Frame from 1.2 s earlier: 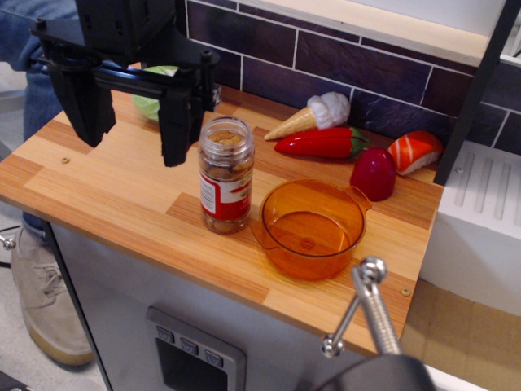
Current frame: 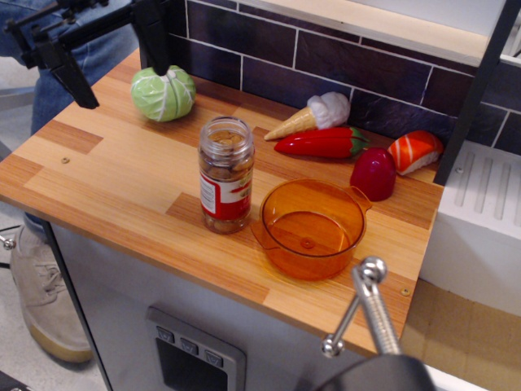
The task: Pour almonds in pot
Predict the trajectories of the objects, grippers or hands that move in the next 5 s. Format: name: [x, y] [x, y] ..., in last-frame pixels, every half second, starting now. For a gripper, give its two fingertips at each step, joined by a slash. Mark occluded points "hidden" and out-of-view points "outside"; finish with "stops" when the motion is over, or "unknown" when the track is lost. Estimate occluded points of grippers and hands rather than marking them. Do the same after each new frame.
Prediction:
clear jar with red label: [226, 176] [226, 176] [226, 176] [226, 176] [229, 188] [240, 169] [274, 125] [306, 116] [322, 131] stops
brown almonds: [226, 186] [226, 186] [226, 186] [226, 186] [229, 197] [239, 177] [274, 128] [306, 119] [323, 137] [324, 143] [324, 144]
black robot gripper: [91, 107]/[162, 74] [104, 117]/[162, 89] [138, 144]/[189, 121] [174, 168]/[223, 146] [194, 196]/[243, 173] [207, 176]/[255, 154] [245, 133]/[291, 112] [278, 125]/[326, 105] [293, 139]/[344, 120] stops

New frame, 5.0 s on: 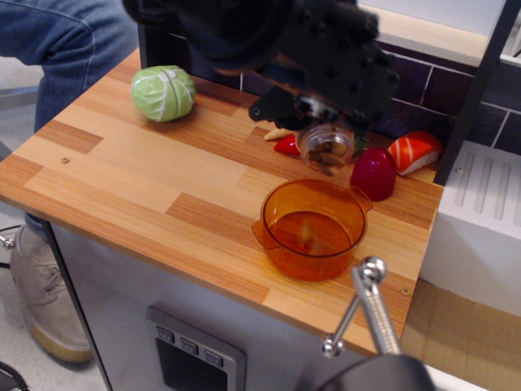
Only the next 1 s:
brown almonds: [324, 144] [320, 203] [314, 231]

